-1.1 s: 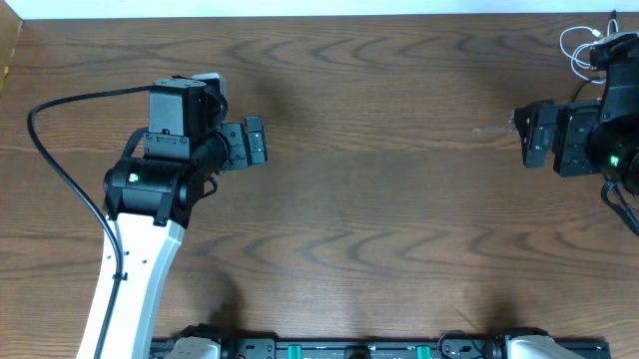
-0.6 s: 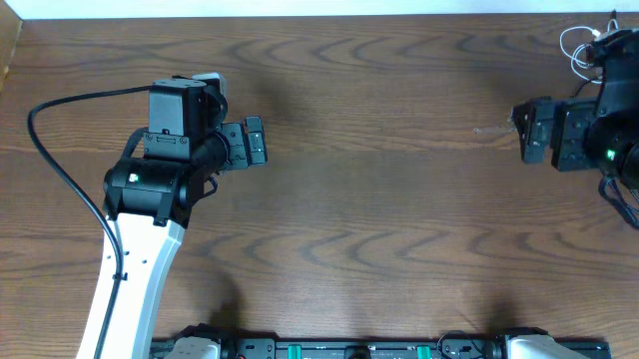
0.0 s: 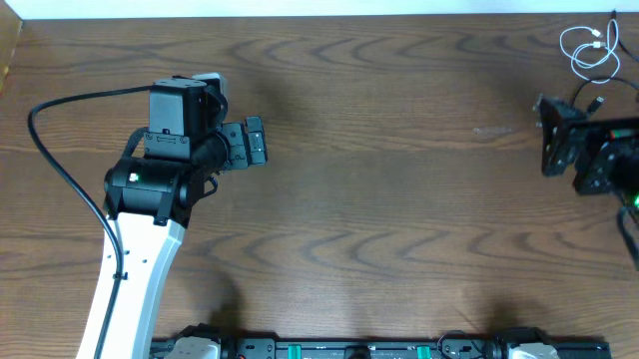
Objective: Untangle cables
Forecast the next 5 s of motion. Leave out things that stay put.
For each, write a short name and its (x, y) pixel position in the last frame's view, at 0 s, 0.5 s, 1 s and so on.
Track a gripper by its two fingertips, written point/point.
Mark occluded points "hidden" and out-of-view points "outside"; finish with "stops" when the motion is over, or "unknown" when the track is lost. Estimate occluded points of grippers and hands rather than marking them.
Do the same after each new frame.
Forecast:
robot's left gripper: (206, 134)/(261, 131) (206, 134)/(261, 131) (207, 134)/(261, 131) (206, 134)/(261, 131) (206, 134)/(261, 131) (206, 134)/(261, 131) (206, 134)/(261, 131) (206, 134)/(261, 131) (206, 134)/(261, 131) (204, 135)/(259, 132) (169, 151)/(229, 145)
robot's right gripper: (543, 101)/(632, 91) (519, 141)/(597, 133) (499, 180)/(569, 173) (493, 188)/(560, 181) (494, 188)/(562, 181) (490, 189)/(555, 181) (482, 190)/(544, 183) (467, 202)/(523, 196) stops

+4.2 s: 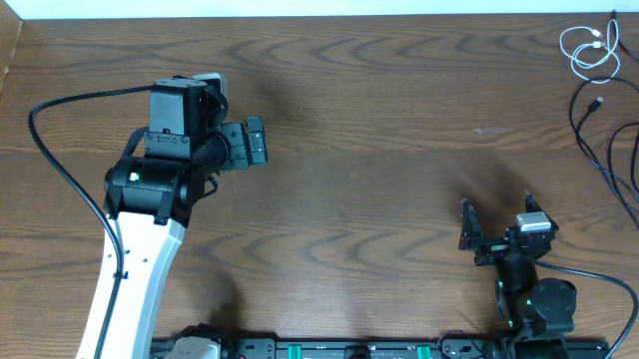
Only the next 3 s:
robot's left gripper: (206, 134)/(261, 131) (198, 135)/(254, 132) (157, 167)/(215, 158) (154, 186)/(211, 179) (161, 198)/(214, 189) (172, 208)/(222, 199) (172, 208)/(222, 199)

